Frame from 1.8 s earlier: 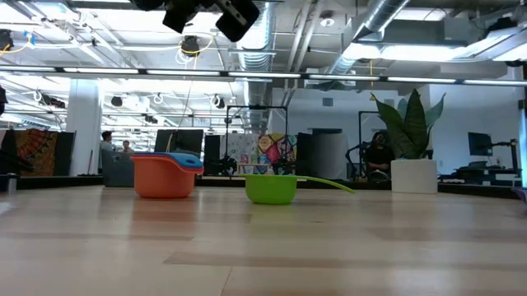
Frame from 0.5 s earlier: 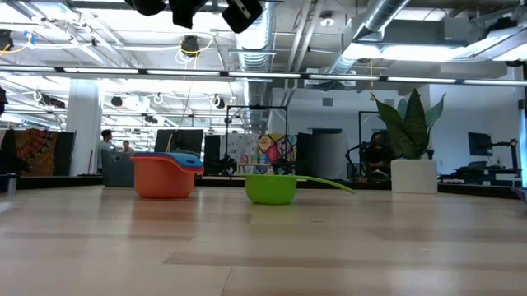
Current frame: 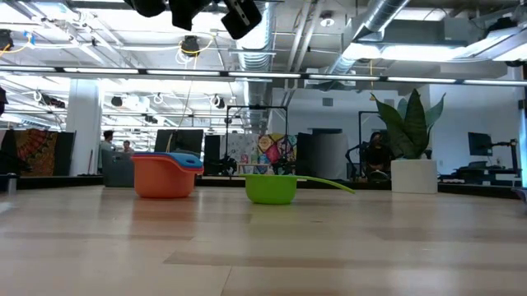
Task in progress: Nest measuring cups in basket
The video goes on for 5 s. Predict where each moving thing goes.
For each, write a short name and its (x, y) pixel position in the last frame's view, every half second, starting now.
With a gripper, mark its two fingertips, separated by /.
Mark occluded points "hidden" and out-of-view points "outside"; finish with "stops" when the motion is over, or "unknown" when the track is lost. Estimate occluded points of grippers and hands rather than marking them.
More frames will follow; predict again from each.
yellow measuring cup: hidden hidden (247, 14) (191, 56) (171, 86) (175, 110) (179, 133) (180, 145) (179, 149) stops
orange measuring cup: (165, 176) (165, 176) (165, 176) (165, 176) (167, 176) (172, 176) (176, 176) stops
blue measuring cup: (168, 166) (168, 166) (168, 166) (168, 166) (171, 166) (175, 166) (179, 166) stops
robot's left gripper: outside outside (208, 24)/(210, 6) (161, 70)/(164, 64) (148, 71)/(149, 70) (160, 76)/(161, 74) (163, 81)/(164, 80) (162, 82)/(164, 80) (163, 82)/(164, 80) (162, 82)/(164, 80) (168, 86)/(170, 82)
robot's right gripper: outside outside (250, 19)/(251, 20) (193, 73)/(193, 73) (174, 110)/(175, 110) (183, 123)/(183, 123) (182, 138)/(183, 138) (181, 143)/(182, 144) (184, 144)/(185, 145) (182, 140)/(188, 148) (205, 102)/(213, 111)

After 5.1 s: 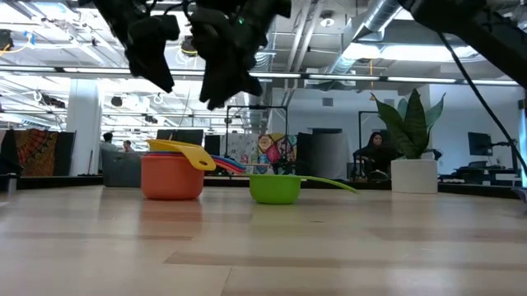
robot's left gripper: (172, 91)/(174, 86) (167, 116)/(168, 110) (185, 100)/(182, 91) (187, 128)/(180, 120) (187, 130)/(180, 123) (187, 130)/(181, 123) (187, 130)/(181, 123) (179, 132)/(172, 124) (183, 133)/(177, 126) stops
robot's right gripper: (200, 99)/(208, 108) (180, 87)/(187, 92) (145, 51)/(147, 52) (113, 111)/(114, 111) (157, 141)/(157, 142) (163, 146)/(163, 146) (193, 157)/(195, 157) (212, 152)/(213, 151) (240, 120)/(240, 119) (102, 121)/(103, 122) (183, 43)/(184, 44)

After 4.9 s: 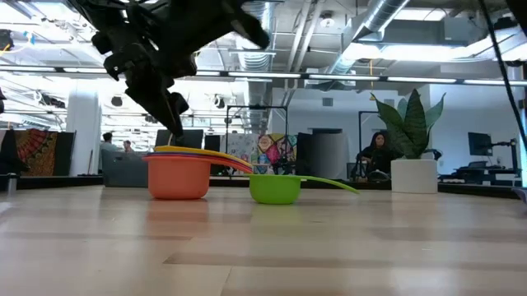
gray plastic basket: (146, 169) (146, 169) (146, 169) (146, 169) (146, 169) (146, 169) (145, 167) (141, 160) (136, 158) (137, 166) (137, 168)
robot's left gripper: (181, 133)/(175, 126) (183, 133)/(177, 126) (182, 135)/(175, 129) (184, 134)/(177, 128) (190, 159)/(186, 155) (210, 141)/(208, 136) (213, 165)/(213, 163) (212, 173)/(212, 170) (213, 172)/(212, 168) (213, 162)/(213, 157) (208, 123)/(206, 117)
robot's right gripper: (161, 59)/(161, 60) (217, 62)/(218, 63) (207, 149)/(207, 149) (221, 164)/(222, 164) (234, 169)/(234, 169) (241, 170)/(241, 170) (239, 168)/(240, 168) (238, 167)/(238, 167) (230, 159)/(230, 159) (228, 148)/(229, 148) (247, 117)/(249, 118)

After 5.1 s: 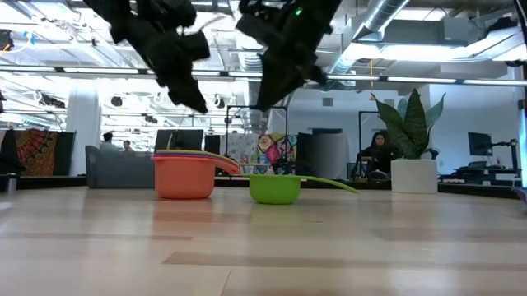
orange measuring cup: (187, 177) (187, 177) (187, 177) (187, 177) (187, 177) (187, 177) (187, 177) (183, 177) (176, 177) stops
robot's left gripper: (207, 111)/(206, 104) (196, 85)/(197, 75) (194, 90)/(197, 84) (198, 96)/(205, 92) (200, 88)/(208, 83) (179, 58)/(187, 51) (178, 61)/(186, 54) (178, 61)/(186, 54) (178, 62)/(186, 54) (175, 64)/(183, 55) (156, 59)/(165, 49)
robot's right gripper: (260, 110)/(262, 110) (284, 102)/(292, 108) (226, 134)/(229, 137) (223, 150)/(224, 150) (215, 144)/(215, 145) (209, 155)/(209, 155) (211, 156)/(211, 156) (220, 168)/(220, 168) (231, 153)/(231, 153) (254, 139)/(254, 141) (271, 146)/(272, 153)

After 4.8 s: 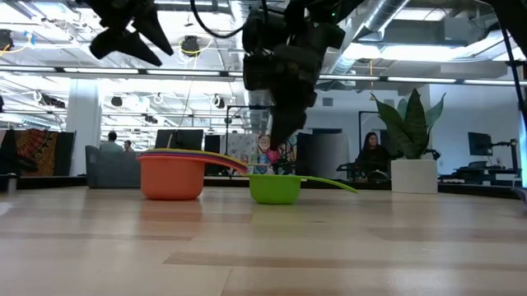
green measuring cup: (282, 187) (282, 187) (286, 187) (294, 182) (301, 168) (288, 123) (254, 93) (231, 82) (214, 84) (198, 86) (191, 96)
robot's left gripper: (164, 62)/(173, 52) (146, 60)/(156, 52) (144, 62)/(154, 54) (144, 61)/(154, 53) (145, 60)/(155, 52) (150, 57)/(160, 48) (146, 49)/(155, 37) (145, 46)/(155, 35) (145, 49)/(155, 38) stops
robot's right gripper: (269, 144)/(270, 150) (267, 156)/(268, 163) (278, 183)/(279, 187) (275, 183)/(276, 185) (289, 182)/(289, 183) (278, 119)/(278, 119) (242, 79)/(242, 79) (232, 68)/(232, 68) (224, 59)/(224, 59) (192, 75)/(192, 76) (183, 107)/(183, 107)

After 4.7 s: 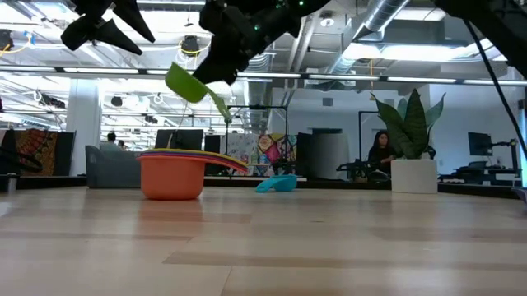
green measuring cup: (191, 86) (191, 102) (190, 118) (190, 133) (183, 157) stops
robot's left gripper: (146, 49)/(156, 38) (144, 50)/(154, 40) (147, 54)/(158, 45) (148, 55)/(159, 45) (148, 55)/(159, 45) (148, 56)/(158, 46) (150, 54)/(159, 43) (152, 62)/(163, 49) (151, 53)/(161, 38) (150, 53)/(159, 38) (164, 65)/(173, 51)
robot's right gripper: (188, 82)/(188, 82) (179, 118)/(179, 118) (182, 123)/(182, 123) (183, 123)/(182, 124) (180, 122)/(180, 124) (203, 112)/(205, 116) (192, 93)/(193, 94) (180, 85)/(180, 86) (180, 81)/(180, 81) (185, 73)/(185, 73) (216, 82)/(216, 82)

